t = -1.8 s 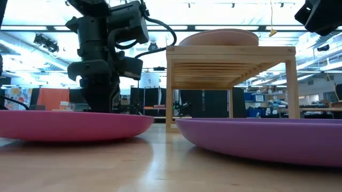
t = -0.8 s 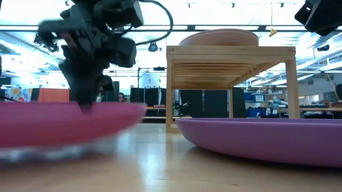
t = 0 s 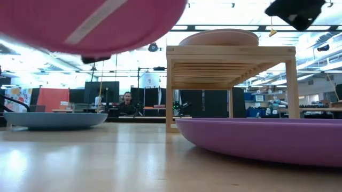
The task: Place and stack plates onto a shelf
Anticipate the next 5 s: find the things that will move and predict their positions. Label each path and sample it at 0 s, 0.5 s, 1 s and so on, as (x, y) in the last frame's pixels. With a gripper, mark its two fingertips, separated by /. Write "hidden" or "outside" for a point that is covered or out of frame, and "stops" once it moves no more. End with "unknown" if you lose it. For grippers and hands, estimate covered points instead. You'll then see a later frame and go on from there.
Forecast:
pink plate: (85, 12) (142, 11) (149, 12) (156, 13) (163, 14) (176, 14) (182, 15) (184, 15) (184, 12) (183, 7) (182, 1)
robot's left gripper: (103, 56)/(103, 55) (136, 41)/(136, 40) (137, 29)/(137, 29) (136, 27)/(137, 27) (137, 26)/(138, 26) (142, 20)/(142, 20) (142, 19)/(143, 18) (142, 18)/(144, 16) (143, 18)/(144, 15) (143, 18)/(144, 15) (140, 18)/(144, 2)
robot's right gripper: outside/(269, 13) outside/(239, 2) outside outside outside outside outside outside outside stops

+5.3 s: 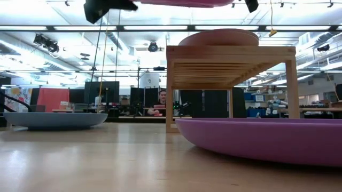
pink plate: (184, 0) hidden hidden hidden (209, 38) hidden hidden hidden hidden hidden hidden
robot's left gripper: (135, 9)/outside outside outside outside outside outside outside outside outside outside (99, 15)/outside
robot's right gripper: outside outside outside (226, 18)/(226, 18) (222, 47)/(222, 47) (220, 60)/(220, 61) (221, 62)/(222, 62) (220, 61)/(223, 63) (219, 60)/(228, 65) (221, 54)/(230, 58) (230, 14)/(234, 24)

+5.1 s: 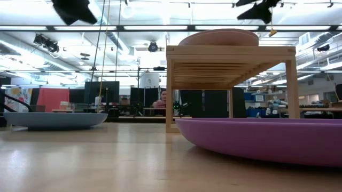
blue-grey plate: (56, 120) (56, 120) (56, 120) (56, 120) (56, 120) (57, 120) (63, 120) (74, 102) (92, 57) (113, 16) (147, 3)
robot's left gripper: (95, 22)/(87, 5) (78, 49)/(72, 40) (69, 89)/(65, 91) (76, 108)/(75, 113) (77, 115)/(77, 121) (75, 119)/(74, 121) (75, 120)/(75, 120) (71, 111)/(71, 111) (86, 46)/(86, 46) outside outside
robot's right gripper: (235, 7)/(237, 19) outside/(236, 4) outside outside outside outside outside outside outside stops

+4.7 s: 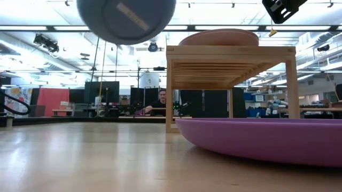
blue-grey plate: (126, 7) (160, 0) (182, 0) (209, 9) (215, 25) (216, 28) (218, 31) (219, 35) stops
robot's left gripper: outside outside outside outside (202, 17)/(202, 17) (202, 18)/(202, 18) stops

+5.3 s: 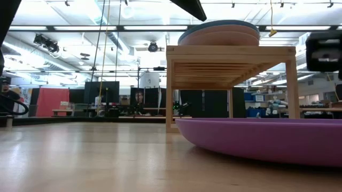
purple plate: (289, 140) (286, 137) (286, 135) (285, 127) (283, 111) (275, 68) (257, 41) (238, 18) (223, 0) hidden hidden
robot's left gripper: (203, 20)/(200, 18) (204, 19)/(201, 18) (204, 19)/(202, 17) (204, 18)/(202, 17) (175, 0)/outside outside outside (81, 19)/(68, 12) (84, 33)/(71, 28) (90, 29)/(76, 22) (90, 28)/(77, 22)

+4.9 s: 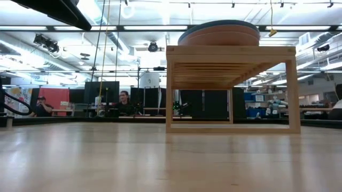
purple plate: hidden (214, 0) (216, 6) (218, 13) (221, 24) (221, 29) (220, 29) (218, 29) (216, 30) stops
robot's right gripper: outside outside outside outside (249, 20)/(249, 20) (247, 22)/(245, 22) (247, 23)/(244, 23) (242, 20)/(235, 20) (239, 22)/(232, 24) (237, 20)/(230, 22) outside/(228, 5)

